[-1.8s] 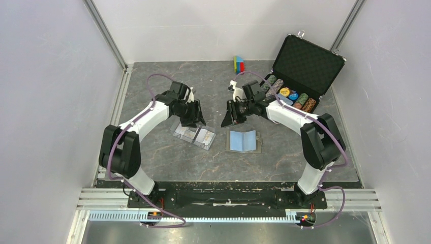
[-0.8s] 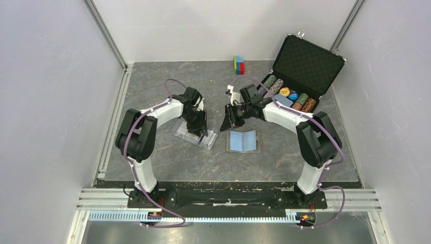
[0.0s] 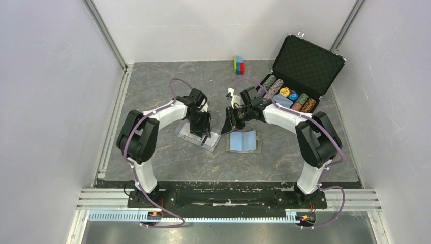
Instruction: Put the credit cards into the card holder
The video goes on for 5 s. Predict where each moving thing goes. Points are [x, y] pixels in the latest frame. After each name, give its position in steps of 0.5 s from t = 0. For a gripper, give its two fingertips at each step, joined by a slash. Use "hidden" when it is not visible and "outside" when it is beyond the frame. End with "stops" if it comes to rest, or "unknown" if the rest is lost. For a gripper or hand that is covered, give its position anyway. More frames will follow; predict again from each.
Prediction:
white credit card with black stripe: [209, 139] [211, 139] [214, 140] [216, 141] [215, 140] [216, 134] [225, 128] [233, 133] [242, 138] [245, 140] [247, 140]
robot's left gripper: [203, 136]/[210, 136] [206, 137]/[206, 137] [209, 136]/[209, 136] [215, 138]/[215, 138] [219, 140]/[219, 140] [212, 130]/[212, 130] [231, 127]/[231, 127] [240, 133]/[240, 133] [242, 138]/[242, 138] [245, 137]/[245, 137] [246, 140]/[246, 140]
robot's right gripper: [222, 133]/[223, 133] [222, 133]/[224, 132] [222, 133]/[224, 132] [222, 132]/[224, 132] [224, 131]/[226, 130] [233, 125]/[236, 125] [246, 134]/[248, 133] [253, 139]/[255, 138] stops

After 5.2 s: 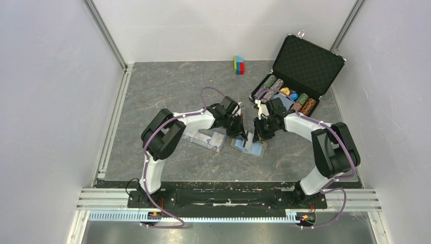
blue open card holder: [249, 145] [251, 147] [251, 147] [251, 147] [249, 148] [248, 149] [248, 149] [247, 148] [245, 148] [240, 149] [240, 150]
white credit card with black stripe: [247, 141] [250, 143] [250, 143] [251, 145] [251, 146] [251, 148] [251, 149] [251, 150] [249, 151] [245, 152] [245, 152]
robot's left gripper: [247, 140]/[247, 140] [249, 142]/[249, 142] [249, 143]/[249, 143] [249, 143]/[249, 143] [252, 145]/[252, 145] [249, 149]/[252, 149] [248, 148]/[255, 149] [249, 150]/[256, 151] [245, 151]/[256, 154] [240, 147]/[251, 151] [242, 147]/[252, 151]
robot's right gripper: [253, 141]/[255, 141] [256, 137]/[259, 137] [272, 145]/[273, 145] [268, 152]/[269, 152] [267, 152]/[268, 152] [266, 151]/[267, 151] [265, 151]/[266, 151] [264, 151]/[264, 151] stops

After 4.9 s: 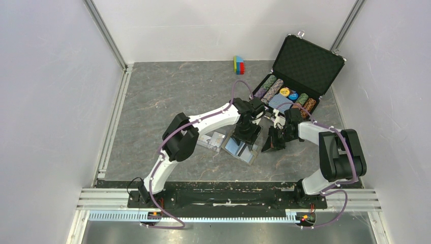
white credit card with black stripe: [245, 152] [245, 152] [246, 152] [248, 151] [249, 151] [249, 151] [249, 151] [249, 151] [249, 152] [251, 153] [253, 155]
robot's left gripper: [240, 145]/[251, 150] [242, 148]/[252, 152] [243, 150]/[250, 153] [241, 148]/[253, 153] [236, 126]/[248, 129] [194, 122]/[206, 119] [191, 127]/[198, 127] [191, 132]/[198, 132] [194, 135]/[201, 136] [202, 136]/[207, 135] [206, 135]/[210, 134]
robot's right gripper: [262, 150]/[262, 150] [259, 151]/[259, 151] [258, 151]/[258, 151] [262, 144]/[262, 144] [258, 133]/[258, 133] [234, 134]/[234, 134] [225, 137]/[225, 137] stops

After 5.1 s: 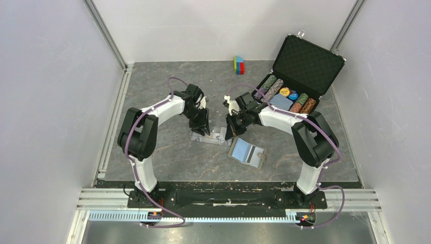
robot's left gripper: [205, 135]/[210, 134] [199, 137]/[205, 137] [202, 137]/[208, 137] [205, 135]/[209, 134] [206, 132]/[210, 131] [208, 132]/[211, 132] [217, 129]/[220, 130] [222, 134]/[225, 135] [216, 131]/[222, 131] [205, 130]/[212, 129] [204, 133]/[210, 132]
robot's right gripper: [226, 138]/[226, 138] [237, 133]/[237, 133] [233, 142]/[233, 142] [234, 142]/[234, 142] [234, 142]/[234, 142] [235, 142]/[235, 142] [235, 142]/[235, 142] [232, 142]/[232, 142] [232, 141]/[232, 141] [231, 130]/[231, 130] [224, 129]/[224, 129]

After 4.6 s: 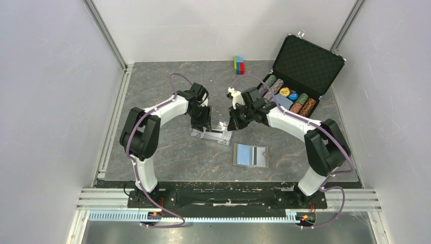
white credit card with black stripe: [213, 134] [215, 135] [217, 136] [218, 136] [219, 136] [223, 137] [227, 135] [229, 131] [230, 126] [231, 133] [236, 132]
robot's left gripper: [204, 131]/[211, 130] [206, 133]/[212, 133] [211, 135]/[216, 134] [211, 133]/[219, 133] [209, 133]/[218, 132] [216, 134]/[219, 134] [222, 131]/[224, 131] [225, 131]/[225, 131] [227, 123]/[227, 123] [226, 129]/[226, 129] [224, 126]/[227, 127]
robot's right gripper: [228, 129]/[228, 129] [225, 129]/[225, 129] [226, 132]/[226, 132] [226, 134]/[226, 134] [226, 134]/[226, 134] [226, 134]/[226, 134] [227, 131]/[227, 131] [232, 117]/[240, 114] [234, 116]/[238, 111] [232, 128]/[233, 126] [232, 127]/[232, 127]

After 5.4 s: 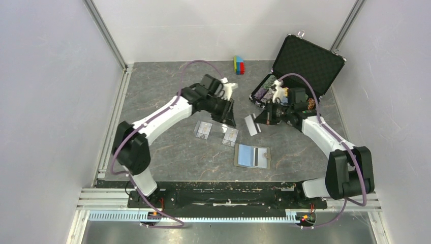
clear plastic card stand: [217, 133] [217, 133] [198, 128] [190, 126] stops
white credit card with black stripe: [253, 125] [264, 125] [259, 132] [255, 139] [256, 149] [255, 155] [251, 154] [249, 151] [249, 153] stops
robot's left gripper: [233, 125]/[235, 126] [243, 136]/[243, 136] [221, 133]/[221, 133] [222, 134]/[224, 134] [228, 148]/[230, 148] [230, 150]/[231, 150] [229, 149]/[230, 149] [229, 149]/[230, 149] [231, 154]/[231, 154] stops
robot's right gripper: [254, 121]/[254, 121] [266, 121]/[266, 121] [261, 128]/[261, 128] [257, 134]/[257, 134] [258, 145]/[258, 145] [259, 153]/[259, 153] [252, 150]/[252, 150] [252, 146]/[252, 146] [251, 148]/[251, 148] [251, 150]/[251, 150] [252, 152]/[252, 152]

